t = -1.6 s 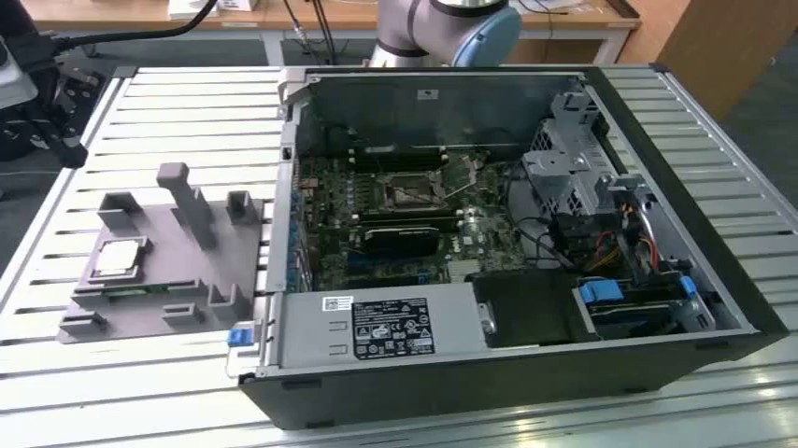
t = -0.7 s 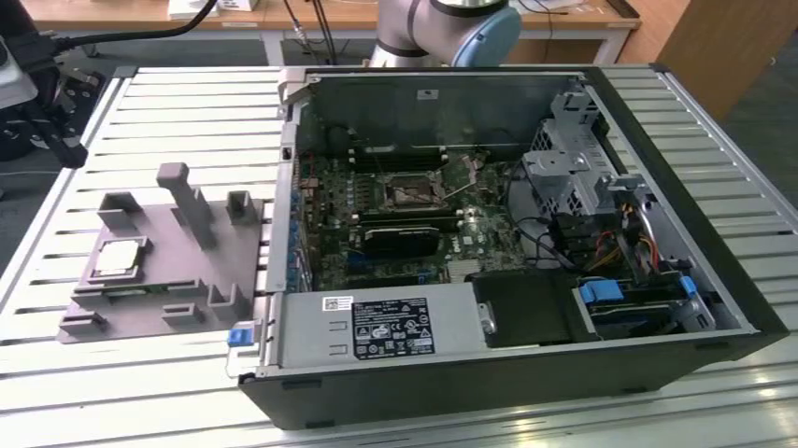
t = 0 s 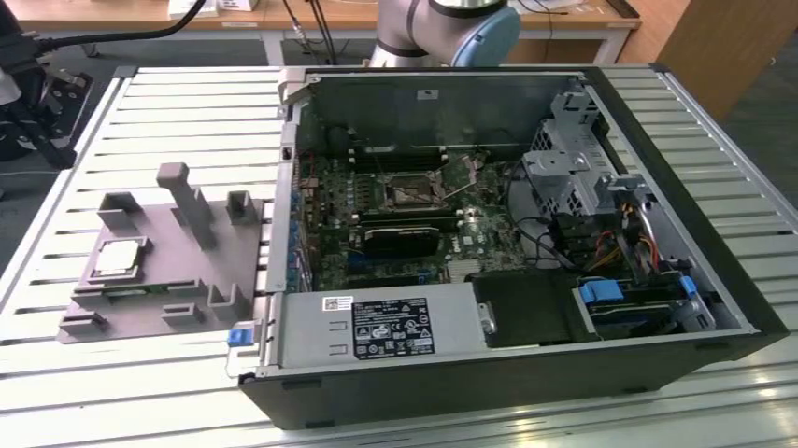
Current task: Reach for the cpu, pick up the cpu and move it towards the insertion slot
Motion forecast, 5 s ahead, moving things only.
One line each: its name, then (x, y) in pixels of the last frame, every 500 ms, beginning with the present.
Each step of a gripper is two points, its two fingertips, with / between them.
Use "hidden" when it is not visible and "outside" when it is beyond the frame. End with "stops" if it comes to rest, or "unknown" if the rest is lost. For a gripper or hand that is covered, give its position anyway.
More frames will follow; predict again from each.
gripper: (69, 162)/(68, 163) (62, 164)/(62, 164) (59, 165)/(58, 165) (67, 167)/(50, 168) (79, 174)/(42, 176) (91, 180)/(33, 183) (99, 185)/(30, 189) (103, 192)/(35, 196) (107, 198)/(40, 202) (110, 205)/(44, 209) (113, 212)/(48, 216)

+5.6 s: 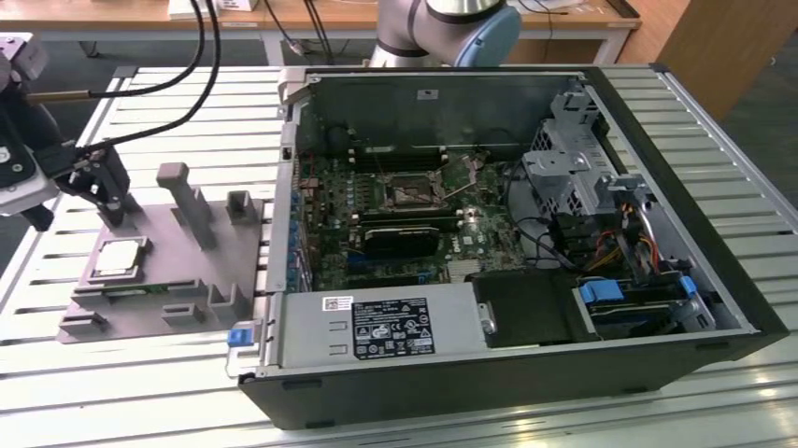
gripper: (117, 220)/(52, 224) (120, 226)/(56, 229) (123, 230)/(60, 234) (125, 235)/(63, 239) (128, 239)/(67, 243) (132, 241)/(71, 245) (135, 245)/(76, 249) (139, 248)/(81, 252) (142, 249)/(85, 253) (145, 251)/(88, 255) (146, 253)/(91, 257)

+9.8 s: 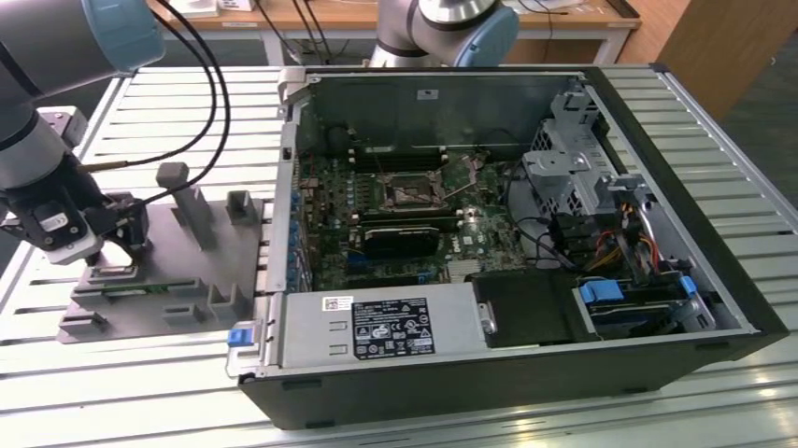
silver square CPU: (116, 255) (112, 251) (107, 247) (104, 244) (102, 242) (101, 241) (100, 240) (97, 237) (93, 233) (87, 228) (81, 221)
gripper: (138, 256)/(101, 260) (135, 252)/(97, 255) (131, 249)/(93, 252) (129, 245)/(90, 248) (127, 243)/(88, 246) (126, 242)/(87, 245) (125, 241)/(86, 244) (123, 238)/(83, 241) (120, 234)/(79, 237) (115, 228)/(74, 231) (110, 222)/(67, 224)

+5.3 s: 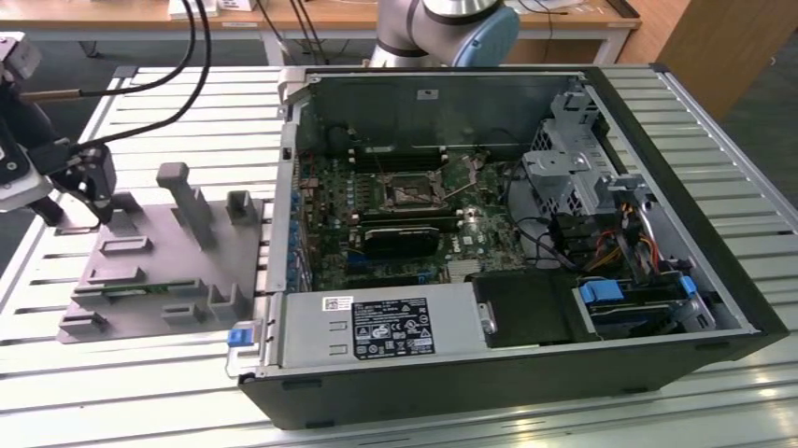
silver square CPU: (77, 217) (71, 209) (65, 202) (59, 195) (54, 188) (46, 180) (38, 170) (28, 159) (19, 148) (13, 138) (21, 134)
gripper: (106, 217)/(63, 220) (101, 210)/(57, 213) (96, 205)/(52, 208) (91, 199)/(46, 201) (84, 190)/(38, 193) (77, 182)/(29, 185) (69, 172)/(20, 175) (61, 162)/(11, 165) (52, 151)/(0, 154) (46, 142)/outside (51, 137)/outside

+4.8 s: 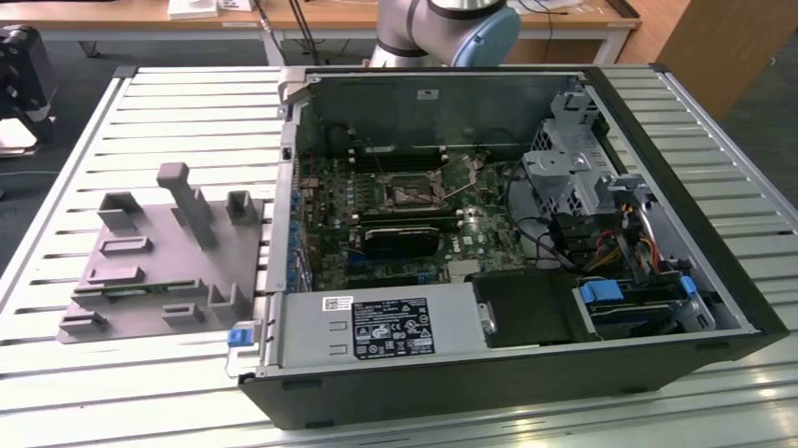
silver square CPU: (14, 134) (32, 133) (52, 131) (71, 129) (92, 129) (113, 128) (133, 127) (153, 127) (172, 126) (193, 125) (214, 124)
gripper: (47, 138)/outside (67, 134)/(13, 136) (87, 133)/(34, 135) (106, 132)/(54, 134) (126, 131)/(74, 133) (144, 131)/(93, 133) (163, 130)/(112, 132) (182, 129)/(132, 132) (203, 128)/(153, 131) (224, 128)/(174, 130) (243, 127)/(195, 129)

